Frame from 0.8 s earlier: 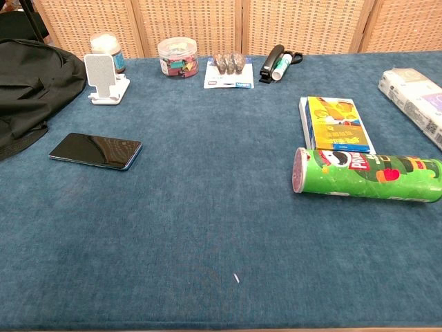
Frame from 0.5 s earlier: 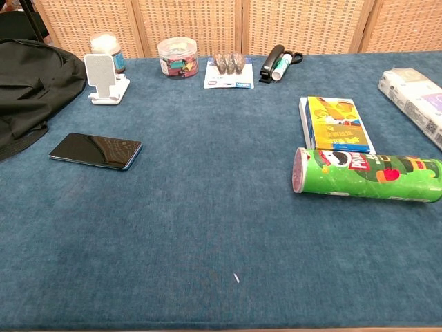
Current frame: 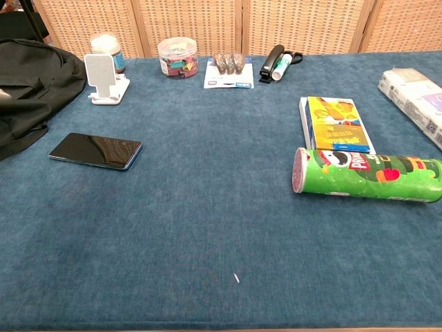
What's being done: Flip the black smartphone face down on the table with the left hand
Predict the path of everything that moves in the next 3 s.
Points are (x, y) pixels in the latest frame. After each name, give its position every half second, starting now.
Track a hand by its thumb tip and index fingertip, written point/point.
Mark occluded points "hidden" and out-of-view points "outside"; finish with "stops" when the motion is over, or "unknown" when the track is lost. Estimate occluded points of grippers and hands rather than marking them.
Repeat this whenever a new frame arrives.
black smartphone with teal back: (95, 151) (95, 151) (96, 150) (98, 148) (101, 139) (110, 115) (119, 117)
left robot hand: (0, 152)/(10, 96) (47, 163)/(65, 110) (80, 168)/(103, 119) (89, 164)/(111, 119) (92, 148)/(113, 117) (106, 104)/(126, 73) (116, 98)/(131, 29)

